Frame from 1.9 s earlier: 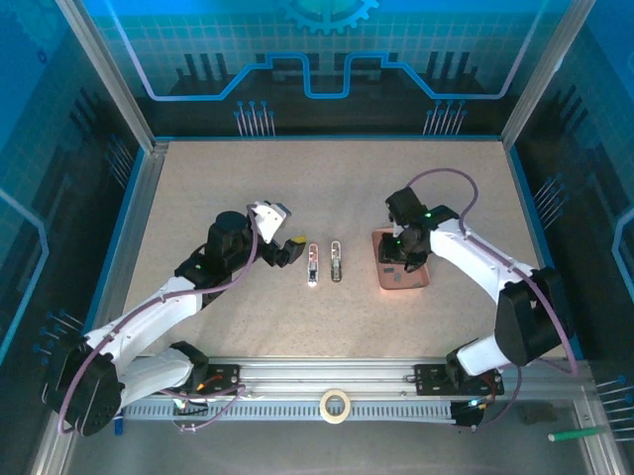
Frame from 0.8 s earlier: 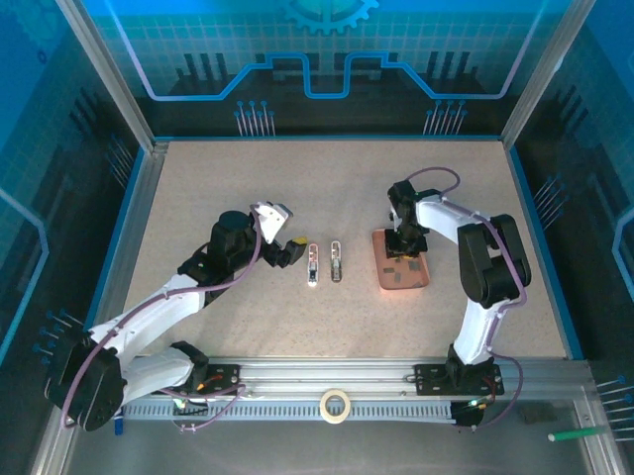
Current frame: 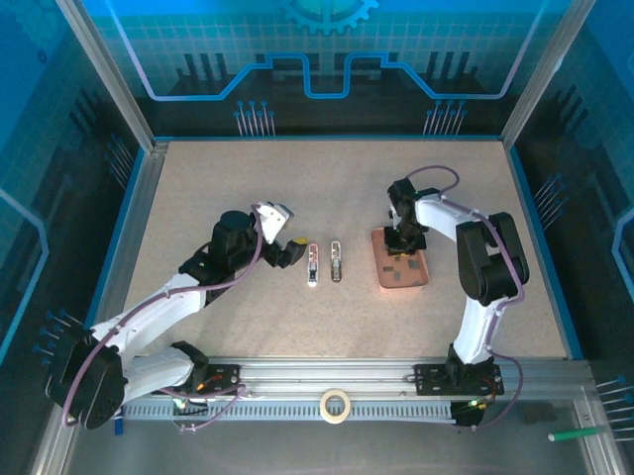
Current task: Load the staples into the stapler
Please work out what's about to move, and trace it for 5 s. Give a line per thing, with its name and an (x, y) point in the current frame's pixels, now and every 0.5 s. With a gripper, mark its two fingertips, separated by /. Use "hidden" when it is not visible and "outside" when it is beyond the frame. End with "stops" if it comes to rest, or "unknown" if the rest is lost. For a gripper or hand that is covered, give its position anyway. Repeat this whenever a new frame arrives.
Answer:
robot's left gripper: (280, 218)/(304, 239) (280, 216)/(305, 236) (275, 214)/(302, 230) (271, 213)/(300, 228) stops
robot's right gripper: (395, 254)/(399, 254) (385, 240)/(389, 240) (348, 265)/(352, 266) (339, 270)/(343, 270) stops

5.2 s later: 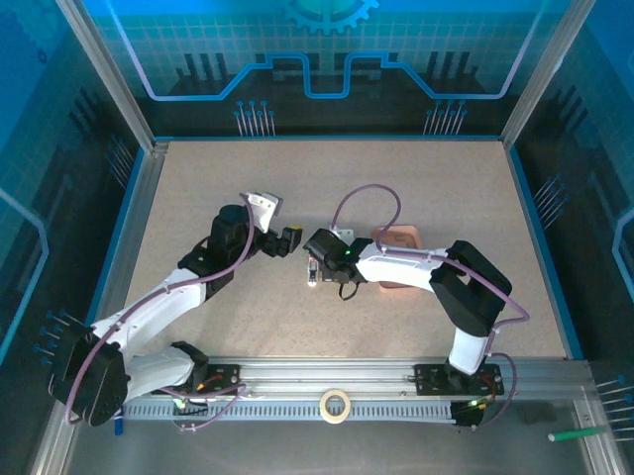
robot's right gripper: (337, 266)/(340, 266) (337, 267)/(340, 267) (335, 269)/(344, 268) (340, 253)/(350, 253) (388, 249)/(400, 250) (388, 240)/(395, 241) (383, 239)/(390, 240) (382, 242)/(389, 243) (383, 244)/(389, 245) (387, 244)/(391, 244) (392, 250)/(396, 251)

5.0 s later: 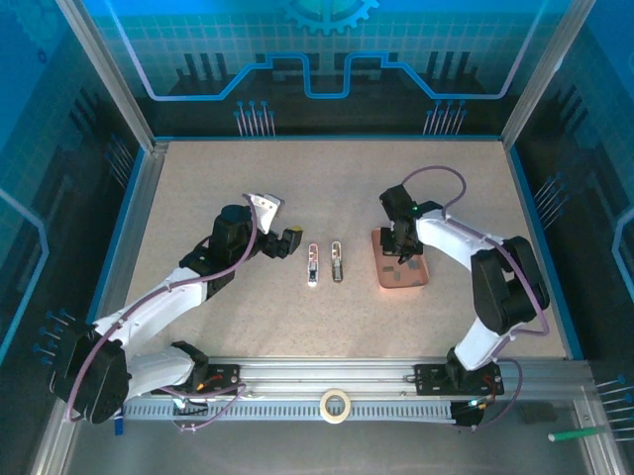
robot's left gripper: (269, 214)/(297, 229) (271, 215)/(299, 230) (270, 215)/(299, 227) (268, 213)/(296, 223) (268, 214)/(297, 224) (266, 213)/(295, 224) (266, 213)/(295, 224) (266, 213)/(295, 224) (258, 213)/(288, 219) (253, 216)/(283, 219) (250, 216)/(281, 218)
robot's right gripper: (392, 250)/(396, 251) (369, 265)/(374, 264) (354, 301)/(359, 300) (353, 306)/(358, 305) (349, 300)/(359, 298) (350, 305)/(360, 303) (351, 309)/(361, 308) (353, 308)/(357, 308) (345, 283)/(349, 283) (322, 266)/(326, 266) (315, 268)/(319, 268)

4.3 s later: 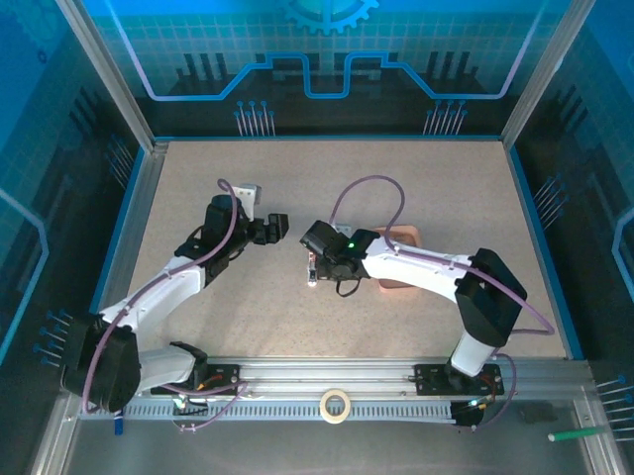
robot's left gripper: (254, 215)/(283, 218) (251, 216)/(281, 218) (250, 217)/(281, 218) (250, 216)/(281, 218) (250, 216)/(281, 217) (250, 216)/(281, 217) (250, 216)/(281, 218) (250, 216)/(281, 218) (269, 222)/(293, 225) (294, 223)/(311, 228) (311, 239)/(326, 244)
robot's right gripper: (329, 267)/(334, 268) (318, 266)/(323, 267) (311, 268)/(315, 269) (311, 270)/(315, 270) (312, 270)/(316, 270) (313, 270)/(317, 271) (312, 271)/(317, 271) (312, 272)/(321, 272) (319, 263)/(329, 264) (335, 275)/(345, 276) (342, 275)/(352, 275)

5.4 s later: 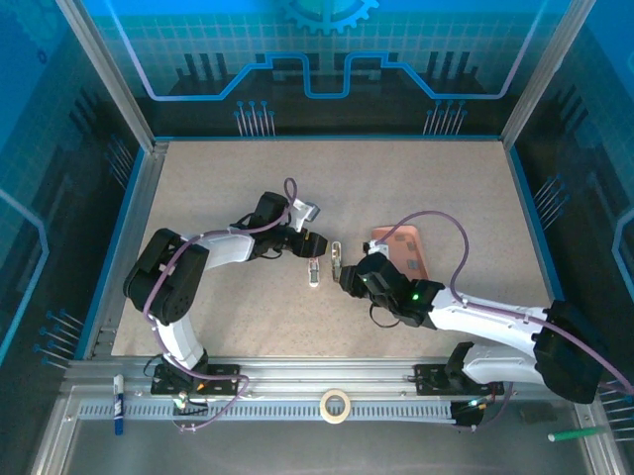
robot's left gripper: (318, 242)/(328, 247) (318, 244)/(327, 251) (323, 259)/(331, 268) (310, 252)/(323, 258) (298, 266)/(312, 267) (300, 274)/(314, 274) (302, 278)/(313, 278) (297, 274)/(314, 275) (310, 243)/(329, 246) (333, 237)/(348, 241) (341, 239)/(353, 242)
robot's right gripper: (345, 272)/(355, 273) (345, 271)/(355, 273) (343, 273)/(354, 275) (343, 274)/(354, 275) (345, 275)/(355, 277) (346, 275)/(357, 276) (348, 273)/(358, 275) (350, 273)/(361, 275) (354, 270)/(365, 272) (362, 270)/(375, 273) (368, 271)/(380, 274)

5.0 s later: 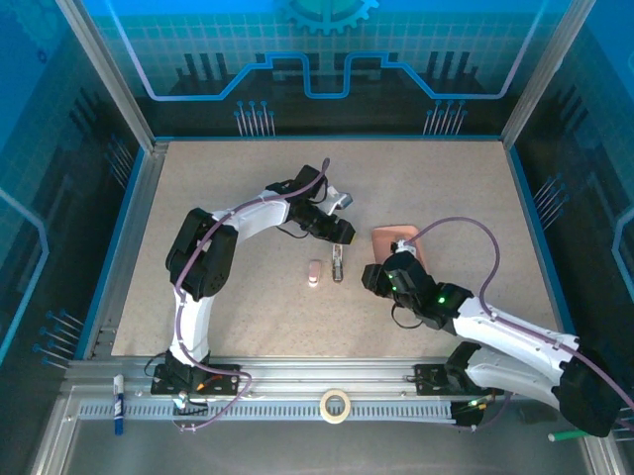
robot's left gripper: (341, 239)/(353, 242) (343, 249)/(352, 252) (340, 261)/(349, 266) (324, 238)/(343, 245) (289, 247)/(312, 247) (285, 245)/(308, 244) (284, 244)/(307, 242) (284, 244)/(307, 243) (283, 245)/(306, 244) (268, 223)/(295, 225) (212, 225)/(249, 225)
robot's right gripper: (368, 271)/(380, 274) (371, 273)/(383, 276) (370, 275)/(382, 278) (353, 267)/(365, 270) (336, 260)/(349, 263) (339, 268)/(350, 271) (340, 272)/(350, 274) (341, 273)/(347, 274) (341, 272)/(350, 273) (346, 240)/(359, 241) (396, 222)/(432, 219)

